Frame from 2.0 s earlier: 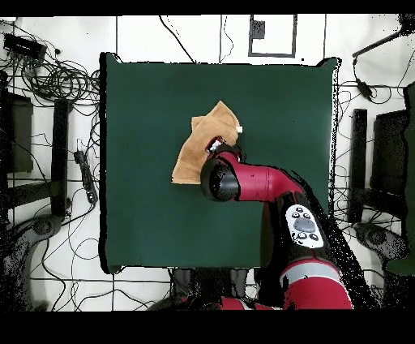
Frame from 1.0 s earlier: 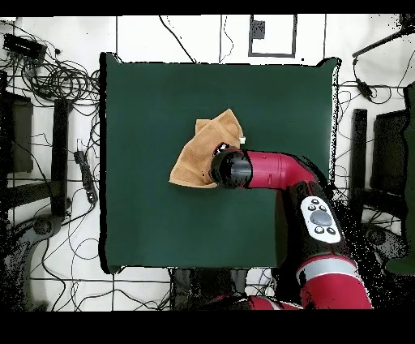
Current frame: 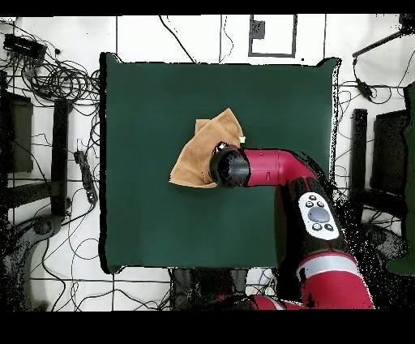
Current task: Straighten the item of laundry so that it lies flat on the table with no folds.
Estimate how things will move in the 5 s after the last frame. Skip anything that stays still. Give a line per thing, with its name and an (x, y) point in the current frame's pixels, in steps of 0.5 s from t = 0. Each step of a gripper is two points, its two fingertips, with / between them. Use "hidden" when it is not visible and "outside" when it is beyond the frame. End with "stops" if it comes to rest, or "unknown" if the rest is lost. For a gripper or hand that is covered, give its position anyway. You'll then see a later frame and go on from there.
gripper: (228, 150)/(239, 157) (228, 150)/(238, 157) (228, 151)/(238, 158) (228, 151)/(238, 157) (232, 153)/(233, 154) (231, 152)/(231, 152) (231, 152)/(231, 152) (231, 152)/(231, 152) (231, 151)/(231, 151) (229, 147)/(229, 147) (230, 144)/(230, 144)

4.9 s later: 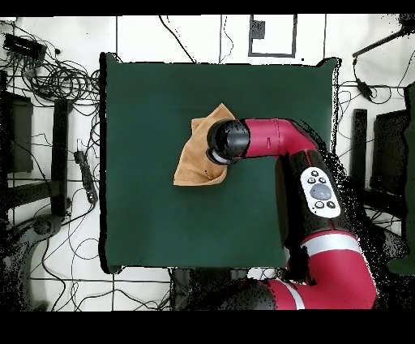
tan towel: (207, 149) (209, 148) (213, 149) (216, 150) (219, 150) (220, 149) (220, 146) (207, 143) (193, 140) (189, 139) (186, 138)
gripper: (230, 144)/(230, 144) (232, 142)/(232, 142) (235, 143)/(235, 143) (238, 147)/(238, 147) (239, 145)/(239, 145) (239, 141)/(239, 141) (235, 136)/(235, 136) (216, 132)/(216, 132) (198, 130)/(198, 130) (197, 127)/(197, 127) (195, 127)/(195, 127)

